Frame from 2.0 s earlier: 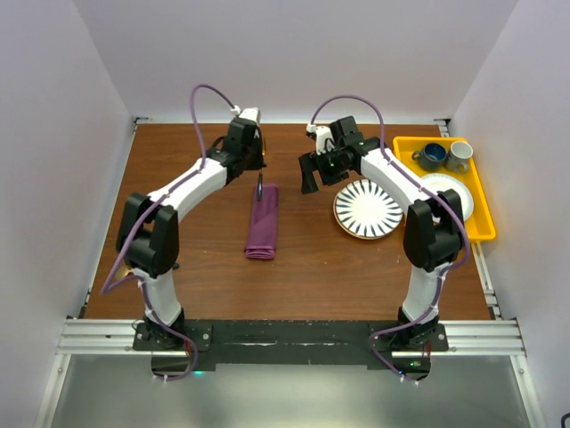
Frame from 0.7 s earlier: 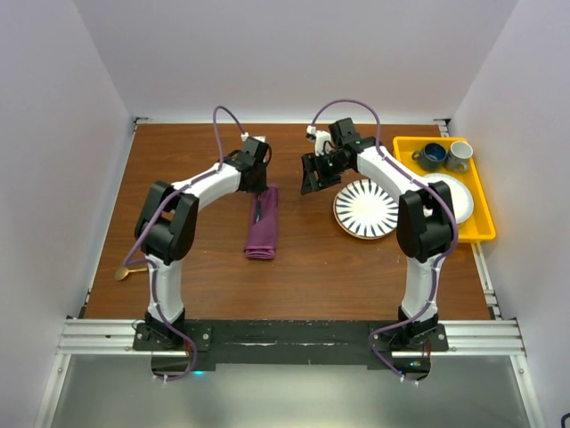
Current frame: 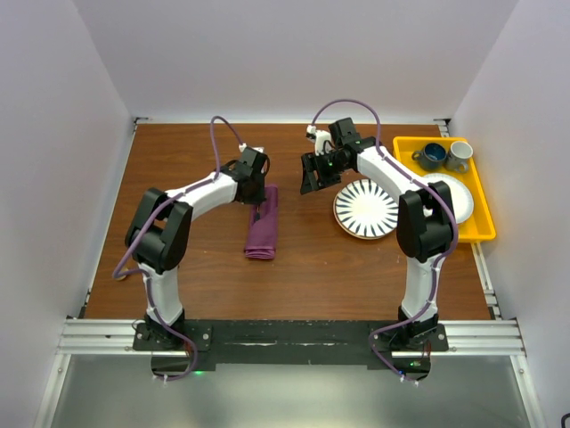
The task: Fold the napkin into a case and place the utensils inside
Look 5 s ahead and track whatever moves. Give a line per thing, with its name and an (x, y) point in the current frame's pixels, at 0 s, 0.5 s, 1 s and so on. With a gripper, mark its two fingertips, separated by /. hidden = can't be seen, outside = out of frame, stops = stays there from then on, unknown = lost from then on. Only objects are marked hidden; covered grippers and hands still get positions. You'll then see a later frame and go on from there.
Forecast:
gold spoon with dark handle: (147, 269) (147, 269) (147, 269) (147, 269) (147, 269) (147, 269) (146, 265) (177, 184) (233, 180) (262, 196) (266, 201)
robot's left gripper: (259, 201)/(259, 201) (258, 205)/(258, 205) (254, 207)/(259, 207) (197, 161)/(216, 167) (127, 238)/(134, 255) (139, 256)/(141, 272) (155, 261)/(156, 266) (176, 196)/(176, 196) (243, 166)/(243, 166) (269, 186)/(269, 186) (273, 193)/(273, 193)
robot's right gripper: (302, 192)/(315, 189) (302, 192)/(315, 188) (301, 192)/(316, 188) (298, 188)/(316, 180) (296, 193)/(313, 184) (298, 196)/(314, 185) (299, 196)/(315, 186) (296, 186)/(312, 175) (288, 185)/(290, 155) (276, 208)/(272, 199) (265, 219)/(260, 212)

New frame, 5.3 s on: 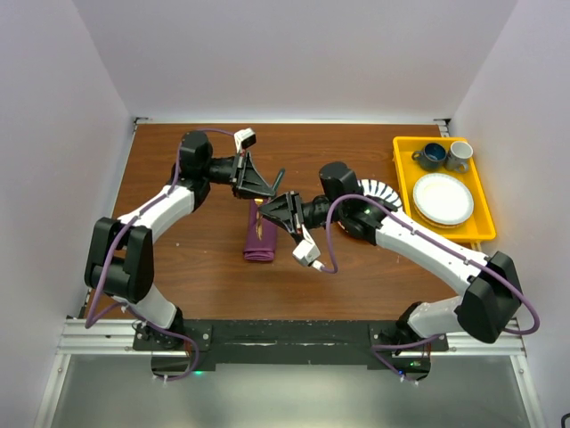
gold spoon with dark handle: (269, 203) (267, 201) (266, 201) (263, 191) (264, 164) (271, 160) (274, 174) (271, 179) (271, 184) stops
robot's left gripper: (275, 194)/(275, 194) (272, 191)/(272, 191) (272, 192)/(272, 192) (272, 195)/(272, 188) (200, 160)/(210, 144) (186, 179)/(203, 162) (188, 185)/(205, 169) (188, 186)/(205, 169) (188, 186)/(205, 170) (189, 190)/(206, 173) (189, 192)/(206, 175)
robot's right gripper: (261, 216)/(258, 212) (262, 220)/(259, 216) (261, 218)/(258, 215) (257, 215)/(257, 214) (242, 138)/(243, 138) (276, 154)/(276, 154) (275, 165)/(275, 165) (272, 168)/(272, 168) (271, 171)/(271, 171) (270, 179)/(270, 179) (268, 175)/(268, 175)

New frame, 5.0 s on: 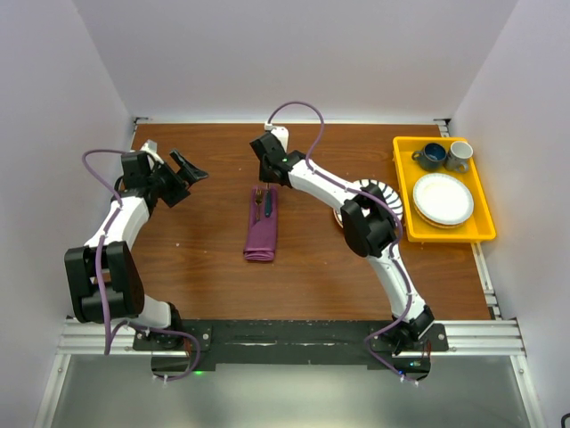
purple folded napkin: (261, 224) (261, 224) (261, 224) (263, 230) stops
gold fork with dark handle: (257, 215) (257, 215) (257, 215) (259, 221) (261, 227) stops
gold spoon with dark handle: (268, 188) (268, 185) (270, 190) (272, 196) (274, 202) (274, 202) (275, 203) (275, 203) (275, 202) (273, 202) (271, 207)
robot's left gripper: (189, 192)/(206, 175) (189, 192)/(206, 175) (190, 196)/(206, 179) (190, 200)/(206, 183) (208, 194)/(210, 193) (250, 201)/(256, 199) (257, 200)/(260, 199) (259, 201)/(259, 201) (257, 201)/(257, 201) (256, 200)/(256, 200) (253, 198)/(253, 198)
robot's right gripper: (268, 175)/(268, 175) (268, 173)/(268, 173) (270, 179)/(270, 179) (272, 189)/(272, 189) (273, 196)/(273, 196) (273, 197)/(274, 197) (274, 197)/(274, 197) (274, 198)/(275, 198) (275, 198)/(275, 198) (272, 198)/(272, 198) (272, 203)/(272, 203)

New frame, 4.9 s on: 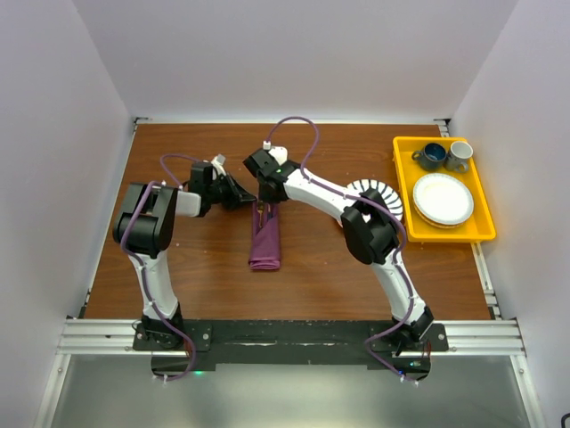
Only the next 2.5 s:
gold spoon with dark handle: (271, 204) (271, 212) (270, 218) (270, 222) stops
robot's left gripper: (254, 198)/(254, 198) (252, 197)/(252, 197) (251, 197)/(251, 197) (251, 197)/(251, 197) (244, 195)/(250, 191) (221, 150)/(244, 151)
robot's right gripper: (270, 199)/(270, 199) (271, 206)/(271, 206) (267, 212)/(272, 212) (262, 208)/(276, 208) (256, 184)/(284, 184) (302, 142)/(332, 142)

